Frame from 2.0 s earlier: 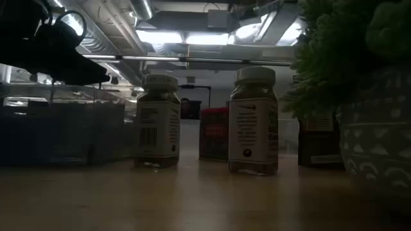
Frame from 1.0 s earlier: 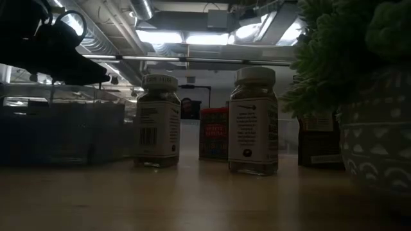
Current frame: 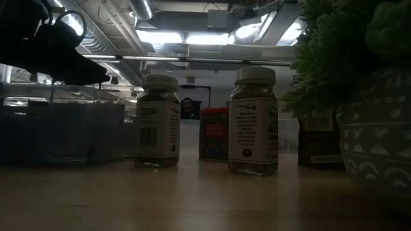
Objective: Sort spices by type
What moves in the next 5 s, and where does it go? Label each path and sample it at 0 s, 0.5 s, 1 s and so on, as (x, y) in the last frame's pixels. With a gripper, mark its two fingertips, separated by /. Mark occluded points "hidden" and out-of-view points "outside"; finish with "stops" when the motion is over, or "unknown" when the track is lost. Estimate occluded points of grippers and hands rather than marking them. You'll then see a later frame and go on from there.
dark spice bag: (320, 123) (320, 123) (320, 123) (320, 123) (320, 123) (320, 123) (320, 123) (317, 123) (308, 121) (298, 114) (286, 100)
robot's right gripper: (322, 94)/(320, 100) (334, 26)/(320, 44) outside/(326, 23) (346, 8)/(323, 34) (329, 39)/(315, 58) (330, 67)/(317, 80) (341, 106)/(328, 111) (335, 118)/(323, 120) (331, 154)/(319, 149) (310, 140)/(310, 140) (294, 87)/(294, 87)

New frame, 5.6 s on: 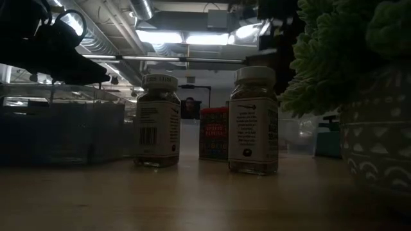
dark spice bag: (272, 83) (265, 100) (262, 125) (261, 130) hidden hidden hidden hidden hidden hidden hidden
robot's left gripper: (109, 80)/(106, 75) (109, 80)/(106, 75) (109, 80)/(106, 75) (109, 80)/(106, 75) (109, 80)/(106, 75) (109, 80)/(106, 75) (109, 80)/(106, 75) (109, 80)/(106, 75) (113, 60)/(110, 55) (116, 91)/(116, 88) (116, 112)/(119, 110)
robot's right gripper: (277, 96)/(277, 96) (274, 118)/(274, 118) (277, 134)/(277, 134) (275, 142)/(275, 142) (277, 143)/(276, 142) (275, 131)/(274, 129) (272, 120)/(272, 117) (271, 105)/(271, 103) (266, 86)/(266, 85) (258, 74)/(259, 73) (258, 74)/(258, 73)

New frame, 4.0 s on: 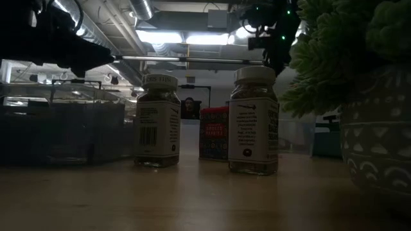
robot's left gripper: (113, 60)/(110, 55) (116, 91)/(116, 88) (116, 112)/(119, 110) (116, 114)/(120, 113) (120, 120)/(123, 119) (122, 124)/(124, 126) (125, 120)/(128, 120) (125, 128)/(126, 127) (134, 131)/(134, 131) (141, 133)/(141, 134) (144, 130)/(144, 131)
robot's right gripper: (266, 86)/(266, 85) (258, 74)/(259, 73) (258, 74)/(258, 73) (261, 74)/(261, 74) (261, 73)/(261, 73) (261, 73)/(261, 72) (261, 68)/(261, 68) (261, 68)/(261, 68) (261, 68)/(261, 68) (261, 68)/(261, 68) (265, 58)/(265, 58)

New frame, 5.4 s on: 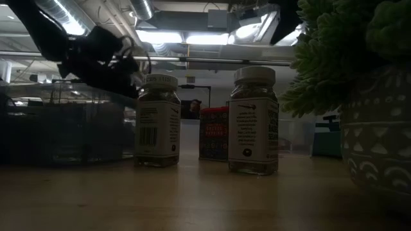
red spice tin: hidden hidden (200, 100) (196, 113) (191, 130) (191, 133) stops
robot's left gripper: (152, 110)/(153, 109) (168, 84)/(169, 81) (195, 91)/(197, 89) (192, 114)/(193, 112) (190, 126)/(191, 126) (191, 128)/(191, 128) (189, 129)/(191, 129) (189, 128)/(192, 129) (191, 126)/(194, 127) (190, 128)/(192, 129) (188, 128)/(193, 128)
robot's right gripper: (274, 40)/(274, 42) (274, 32)/(273, 37) (268, 28)/(268, 33) (268, 29)/(268, 33) (268, 29)/(268, 33) (268, 29)/(268, 33) (268, 29)/(268, 33) (268, 29)/(268, 33) (268, 29)/(268, 33) (272, 31)/(272, 36) (272, 31)/(272, 36)

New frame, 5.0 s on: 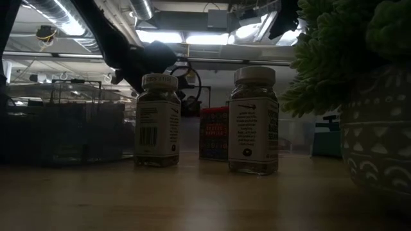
robot's left gripper: (188, 128)/(193, 128) (195, 120)/(200, 121) (197, 87)/(201, 87) (221, 47)/(221, 37) (235, 61)/(229, 52) (231, 95)/(220, 90) (229, 110)/(216, 107) (226, 112)/(213, 109) (223, 114)/(210, 111) (226, 113)/(214, 111) (221, 132)/(209, 131)

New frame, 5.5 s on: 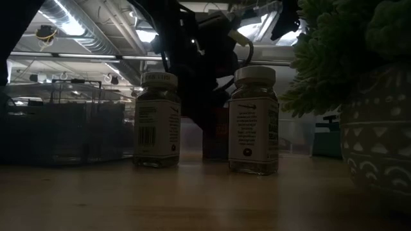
red smoked paprika tin: (220, 133) (231, 99) (220, 75) (196, 107) (195, 121) (194, 132) stops
robot's left gripper: (222, 134)/(213, 134) (234, 103)/(227, 100) (213, 76)/(211, 70) (192, 108)/(191, 104) (189, 124)/(190, 123) (185, 131)/(186, 130) (183, 127)/(184, 125) (178, 109)/(178, 106) (148, 83)/(150, 77) (101, 106)/(107, 108) (95, 128)/(105, 133)

